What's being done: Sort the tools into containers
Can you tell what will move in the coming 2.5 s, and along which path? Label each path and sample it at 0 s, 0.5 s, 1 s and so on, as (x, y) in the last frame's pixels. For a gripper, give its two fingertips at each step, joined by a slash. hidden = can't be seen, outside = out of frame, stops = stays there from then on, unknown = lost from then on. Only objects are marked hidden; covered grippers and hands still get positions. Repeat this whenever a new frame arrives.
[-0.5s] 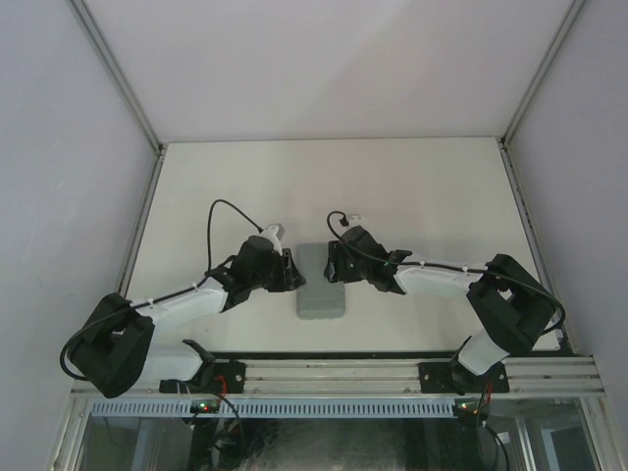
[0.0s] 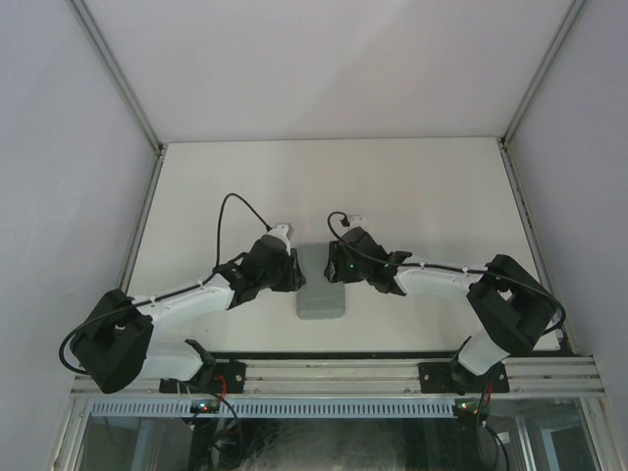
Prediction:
robot's left gripper: (297, 280)/(304, 281) (298, 279)/(304, 279) (300, 277)/(304, 277) (301, 276)/(304, 276) (286, 267)/(302, 269) (235, 246)/(266, 247)
robot's right gripper: (326, 274)/(341, 272) (328, 273)/(341, 272) (329, 272)/(342, 271) (329, 272)/(342, 271) (329, 280)/(349, 277) (361, 252)/(395, 246)

